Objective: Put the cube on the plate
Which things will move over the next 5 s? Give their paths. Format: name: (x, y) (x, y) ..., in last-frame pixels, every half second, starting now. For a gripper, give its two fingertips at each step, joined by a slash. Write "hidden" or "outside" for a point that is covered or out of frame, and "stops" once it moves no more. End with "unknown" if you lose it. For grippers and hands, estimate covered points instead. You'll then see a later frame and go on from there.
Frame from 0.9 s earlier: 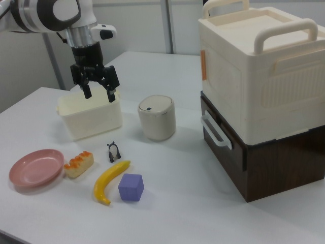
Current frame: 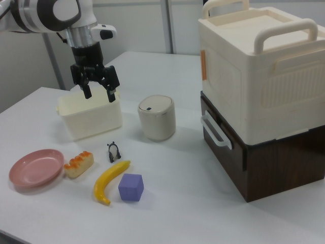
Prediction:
purple cube: (131, 187) (131, 187) (131, 187) (131, 187) (131, 187) (130, 187) (127, 185) (107, 157) (67, 148) (37, 150) (35, 159)
gripper: (113, 102)/(91, 99) (117, 103)/(94, 100) (131, 111)/(107, 108) (137, 148)/(110, 144) (142, 172)/(116, 168) (144, 184)/(118, 181) (140, 190)/(124, 189) (125, 159)/(109, 160) (74, 143)/(60, 146) (42, 150)/(28, 152) (45, 149)/(23, 152)

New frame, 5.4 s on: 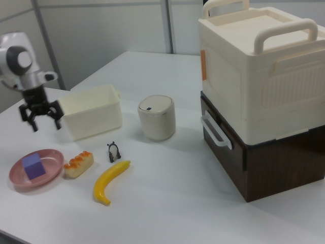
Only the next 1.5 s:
gripper: (59, 131)/(38, 134) (89, 111)/(69, 111) (109, 98)/(90, 95) (110, 98)/(90, 95)

